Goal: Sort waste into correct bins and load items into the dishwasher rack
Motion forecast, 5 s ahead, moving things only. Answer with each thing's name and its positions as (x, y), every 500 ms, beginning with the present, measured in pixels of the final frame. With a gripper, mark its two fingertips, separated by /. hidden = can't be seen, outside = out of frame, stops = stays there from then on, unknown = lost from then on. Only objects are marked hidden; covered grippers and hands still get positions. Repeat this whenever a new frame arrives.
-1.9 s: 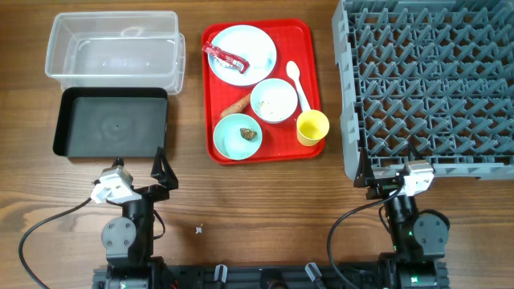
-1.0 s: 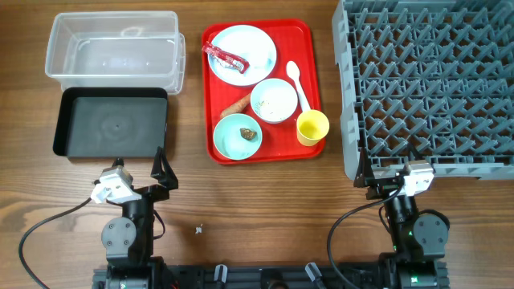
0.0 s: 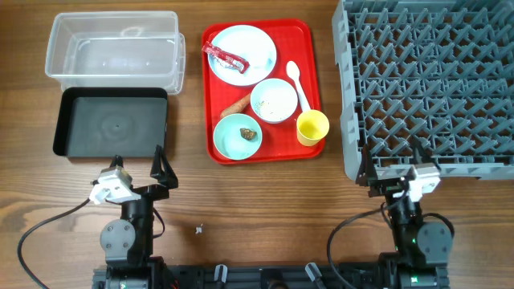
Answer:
red candy wrapper: (226, 58) (226, 58) (226, 58) (226, 58) (227, 58) (228, 58) (229, 56) (170, 38) (110, 72) stops
robot's left gripper: (120, 155)/(159, 146) (119, 134)/(164, 134) (131, 52)/(176, 47) (210, 21)/(250, 22) (216, 50)/(248, 37) (229, 54)/(234, 51) (230, 53)/(230, 53) (143, 23)/(143, 23) (108, 34)/(131, 4) (230, 13)/(268, 10) (246, 49)/(272, 55)
robot's right gripper: (367, 144)/(413, 138) (365, 130)/(417, 114) (355, 79)/(401, 60) (344, 78)/(383, 71) (344, 80)/(382, 75) (344, 83)/(382, 79) (344, 83)/(382, 80) (343, 84)/(381, 80) (345, 83)/(384, 80) (346, 87)/(385, 85) (346, 88)/(385, 86)

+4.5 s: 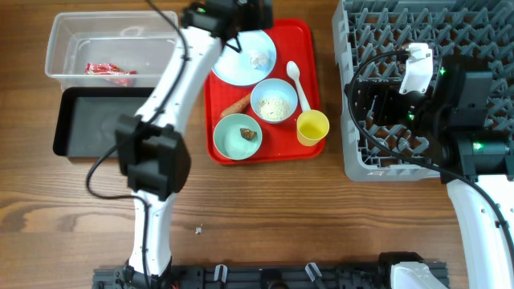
crumpled white napkin: (258, 59) hidden hidden hidden hidden (132, 44) (124, 62) (122, 72) stops
robot's left gripper: (230, 13)/(268, 10) (246, 49)/(272, 55) (259, 55)/(259, 55) (219, 31)/(220, 31) (103, 38)/(106, 35) (109, 58)/(137, 34) (115, 45)/(135, 30) (145, 56)/(170, 40) (187, 93)/(223, 88) (230, 139)/(259, 144) (247, 140)/(272, 148)

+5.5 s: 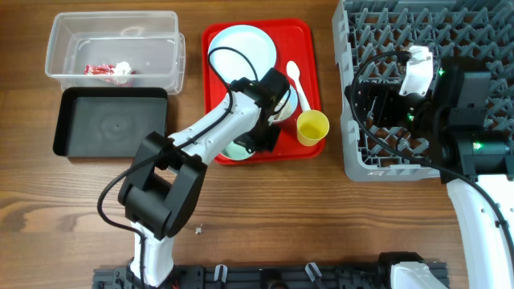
green bowl: (238, 137) (194, 128) (150, 118) (119, 111) (108, 104) (128, 101) (213, 106) (233, 121) (236, 129) stops
brown food scrap: hidden hidden hidden (115, 120) hidden (115, 144) hidden (114, 140) stops
robot's left gripper: (259, 148)/(260, 148) (249, 140)/(249, 140) (187, 102)/(187, 102) (114, 106)/(114, 106) (99, 101)/(99, 101) (112, 94)/(112, 94) (231, 92)/(231, 92) (258, 134)/(258, 134) (242, 122)/(268, 131) (263, 71)/(295, 89) (278, 94)/(292, 106)
robot's right gripper: (347, 90)/(385, 90) (347, 90)/(385, 90) (347, 88)/(385, 88) (347, 88)/(385, 88) (347, 88)/(385, 88) (347, 86)/(386, 85) (348, 84)/(387, 84) (349, 84)/(388, 84) (349, 85)/(387, 85) (349, 82)/(381, 86) (361, 82)/(401, 87)

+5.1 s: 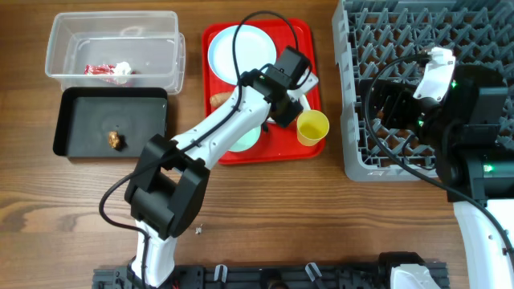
light blue bowl: (274, 100) hidden hidden hidden (266, 77) (168, 92) (125, 109) (103, 110) (81, 104) (75, 100) (150, 63)
white rice: hidden hidden hidden hidden hidden (165, 99) (119, 121) (96, 135) (90, 137) stops
robot's left gripper: (279, 101)/(290, 113) (278, 113)/(288, 124) (282, 117)/(282, 118) (283, 107)/(283, 108) (280, 82)/(280, 82) (181, 82)/(181, 82) (118, 99)/(118, 99) (99, 101)/(99, 101) (72, 100)/(72, 100) (63, 96)/(63, 96) (89, 79)/(89, 79)

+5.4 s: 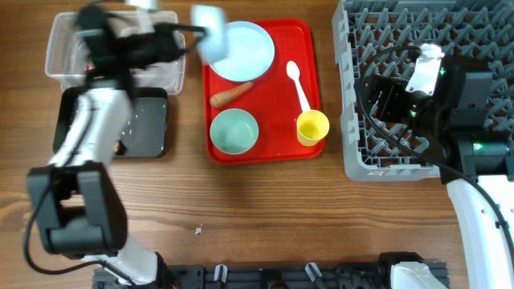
light blue bowl: (210, 34) (256, 81) (272, 100) (278, 108) stops
carrot: (230, 95) (230, 95) (230, 95) (230, 95) (230, 95) hidden (230, 95) (230, 95) (230, 95) (227, 92) (216, 80)
light blue plate: (240, 51) (240, 51) (240, 51) (240, 51) (240, 51) (240, 51) (240, 51) (240, 51) (240, 51) (226, 22) (226, 22)
robot's left gripper: (214, 34)/(214, 34) (287, 77)/(287, 77) (284, 100)/(284, 100) (283, 105)/(295, 113) (274, 93)/(295, 106) (246, 84)/(273, 93) (209, 67)/(229, 75) (220, 84)/(238, 95) (222, 89)/(238, 99) (228, 93)/(232, 96) (227, 80)/(232, 83)

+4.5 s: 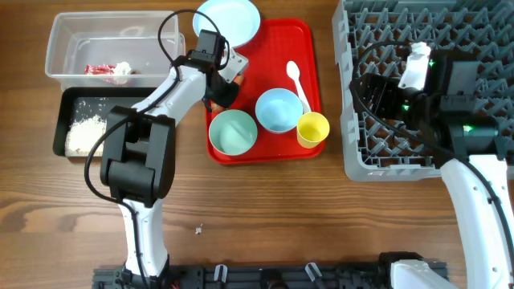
carrot: (227, 92) (216, 80) (156, 55) (98, 109) (118, 121) stops
robot's left gripper: (228, 93)/(232, 96) (227, 80)/(232, 83) (135, 67)/(143, 65) (97, 111)/(101, 105) (103, 125)/(118, 104) (118, 88)/(144, 70) (224, 96)/(250, 99) (220, 118)/(241, 119) (176, 101)/(198, 94) (118, 100)/(145, 78) (115, 103)/(147, 78)
robot's right gripper: (352, 84)/(390, 91) (352, 84)/(390, 91) (352, 83)/(390, 90) (352, 83)/(390, 90) (352, 84)/(390, 91) (352, 84)/(390, 91) (351, 85)/(389, 92) (339, 86)/(377, 90) (256, 108)/(292, 103) (229, 130)/(261, 133) (237, 144)/(248, 147)

